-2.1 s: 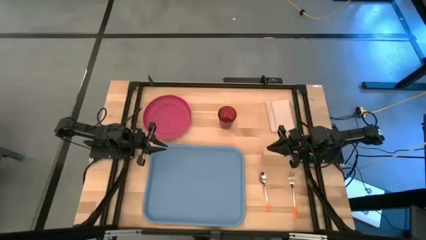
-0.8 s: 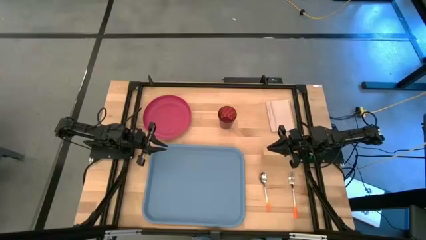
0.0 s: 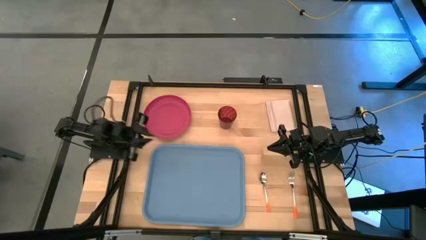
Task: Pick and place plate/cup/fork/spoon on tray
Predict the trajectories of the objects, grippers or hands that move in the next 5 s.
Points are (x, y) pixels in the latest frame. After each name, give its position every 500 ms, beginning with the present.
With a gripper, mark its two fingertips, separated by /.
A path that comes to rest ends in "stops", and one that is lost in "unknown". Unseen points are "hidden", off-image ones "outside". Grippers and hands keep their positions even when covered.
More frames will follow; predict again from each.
pink plate: (167, 117) (167, 117) (167, 117) (167, 117) (167, 117) (167, 117) (167, 117) (167, 117) (167, 116) (166, 114) (184, 128)
robot's left gripper: (154, 137)/(153, 140) (156, 111)/(157, 113) (173, 123)/(173, 125) (181, 123)/(182, 125) (188, 122)/(189, 123) (186, 123)/(188, 125) (187, 126)/(188, 127) (185, 129)/(187, 130) (182, 133)/(183, 134) (181, 130)/(181, 130) (193, 146)/(193, 146)

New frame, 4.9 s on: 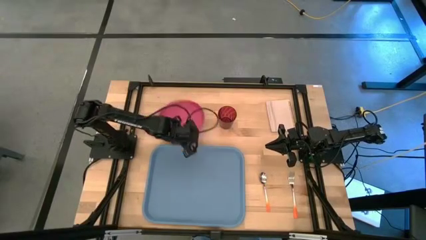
pink plate: (181, 121) (194, 154) (196, 173) (197, 188) stops
robot's left gripper: (190, 139)/(190, 139) (195, 175)/(195, 175) (197, 197)/(197, 197) (199, 213)/(199, 214) (201, 204)/(201, 207) (204, 189)/(204, 192) (210, 153)/(210, 156) (214, 120)/(215, 123) (186, 118)/(186, 121) (175, 124)/(175, 126) (172, 126)/(172, 129)
robot's right gripper: (266, 147)/(266, 146) (266, 147)/(266, 146) (266, 149)/(265, 147) (266, 149)/(265, 148) (266, 149)/(265, 148) (267, 146)/(266, 145) (272, 140)/(272, 138) (269, 140)/(268, 139) (269, 123)/(269, 121) (250, 96)/(251, 95) (229, 110)/(229, 109)

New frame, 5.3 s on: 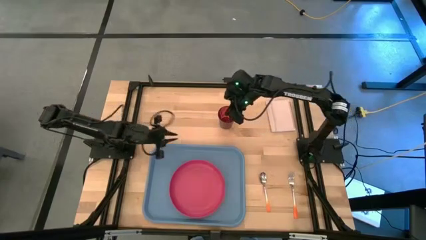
robot's left gripper: (178, 136)/(178, 139) (177, 140)/(177, 144) (177, 141)/(177, 144) (175, 148)/(174, 150) (173, 150)/(172, 153) stops
robot's right gripper: (225, 115)/(225, 114) (220, 112)/(221, 111) (218, 117)/(218, 116) (217, 118)/(217, 117) (217, 116)/(218, 115) (222, 117)/(223, 116) (227, 126)/(227, 125) (225, 123)/(225, 121) (226, 122)/(226, 117) (228, 125)/(229, 119) (228, 121)/(228, 120)

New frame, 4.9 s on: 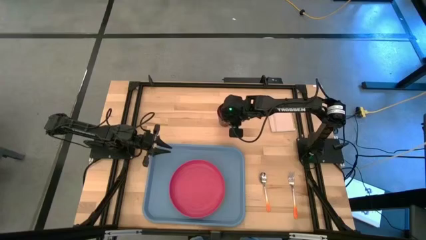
red translucent cup: (227, 117) (228, 115) (230, 147) (231, 155) (231, 158) stops
robot's right gripper: (227, 121)/(227, 119) (226, 122)/(226, 122) (231, 156)/(231, 156) (232, 165)/(232, 165) (230, 169)/(230, 168) (228, 170)/(229, 166) (241, 166)/(242, 162) (263, 169)/(266, 166) (292, 189)/(296, 188) (294, 194)/(298, 194) (292, 195)/(296, 194)

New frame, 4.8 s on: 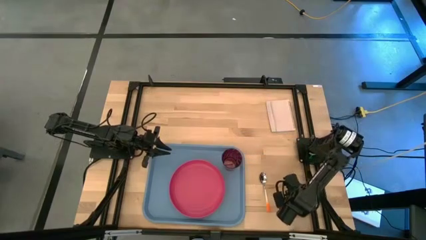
orange-handled fork: hidden (293, 195) (287, 196) (281, 196) (275, 196) (272, 195) (272, 191) (252, 197) (236, 203) (236, 201) (235, 197)
robot's left gripper: (172, 151)/(171, 154) (172, 150)/(171, 153) (172, 150)/(171, 153) (172, 151)/(171, 153) (171, 151)/(171, 154) (171, 151)/(171, 154) (171, 151)/(171, 154) (171, 152)/(170, 155) (169, 157)/(168, 160) stops
robot's right gripper: (294, 196)/(298, 195) (290, 194)/(293, 193) (284, 193)/(287, 192) (267, 192)/(270, 191) (267, 191)/(270, 189) (267, 191)/(269, 189) (268, 185)/(269, 185) (249, 191)/(249, 190) (231, 198)/(232, 198) (235, 193)/(236, 193) (233, 190)/(234, 190)

